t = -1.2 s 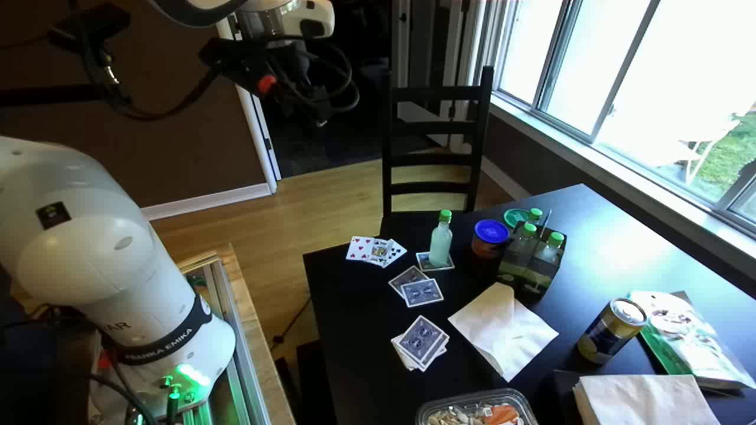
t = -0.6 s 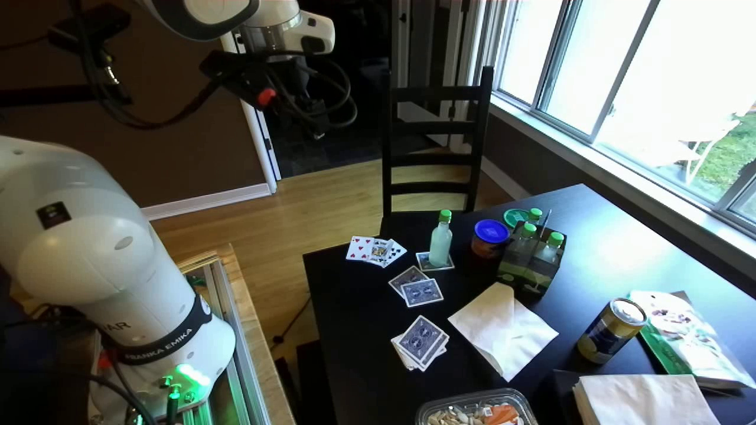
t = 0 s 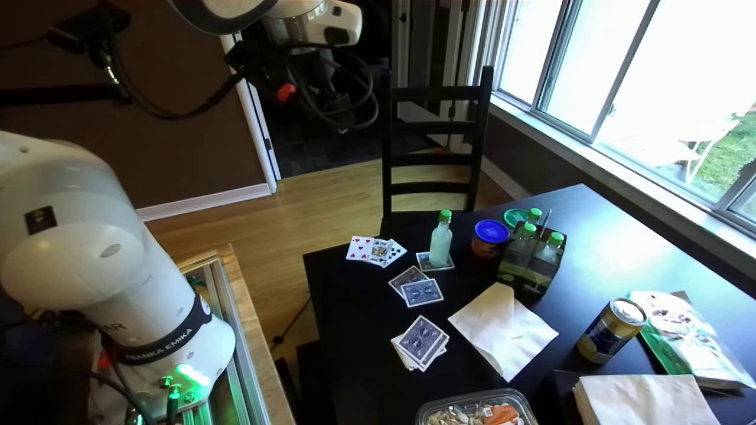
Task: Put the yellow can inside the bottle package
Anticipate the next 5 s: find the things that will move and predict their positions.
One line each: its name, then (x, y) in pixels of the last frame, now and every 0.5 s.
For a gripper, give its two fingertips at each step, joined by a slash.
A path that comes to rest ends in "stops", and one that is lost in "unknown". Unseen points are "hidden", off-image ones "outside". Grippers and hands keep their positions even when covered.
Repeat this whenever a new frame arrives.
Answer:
gripper: (346, 138)/(319, 117) (430, 159)/(406, 131) (510, 202)/(478, 176) (563, 216)/(529, 185) (586, 232)/(550, 198) (600, 250)/(564, 213) (640, 304)/(602, 260) (647, 324)/(611, 279) (644, 333)/(609, 290) (643, 337)/(613, 299) (638, 333)/(615, 305)

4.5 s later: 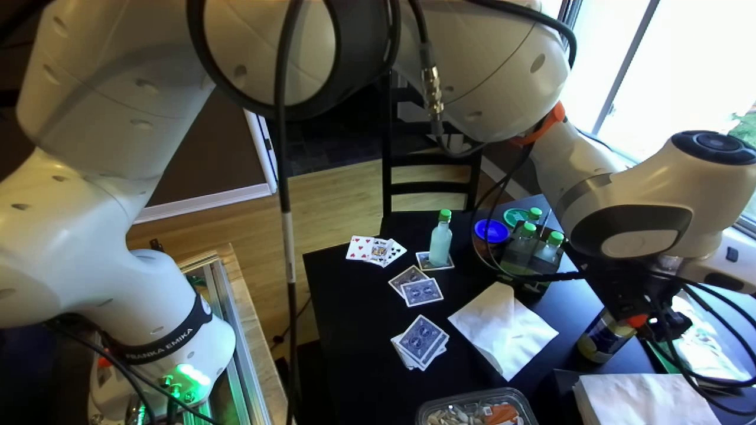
yellow and blue can: (611, 331) (612, 328) (622, 254) (603, 215) (579, 207) (566, 214) (561, 218) (559, 220) (552, 225) (545, 232) (541, 241)
gripper: (642, 337)/(613, 301) (638, 332)/(615, 303) (655, 252)/(629, 228) (628, 198)/(606, 177) (604, 202)/(584, 181) (590, 210)/(571, 189) (586, 213)/(568, 192) (580, 217)/(560, 197) (570, 223)/(550, 204) (566, 229)/(545, 211) (564, 234)/(542, 217)

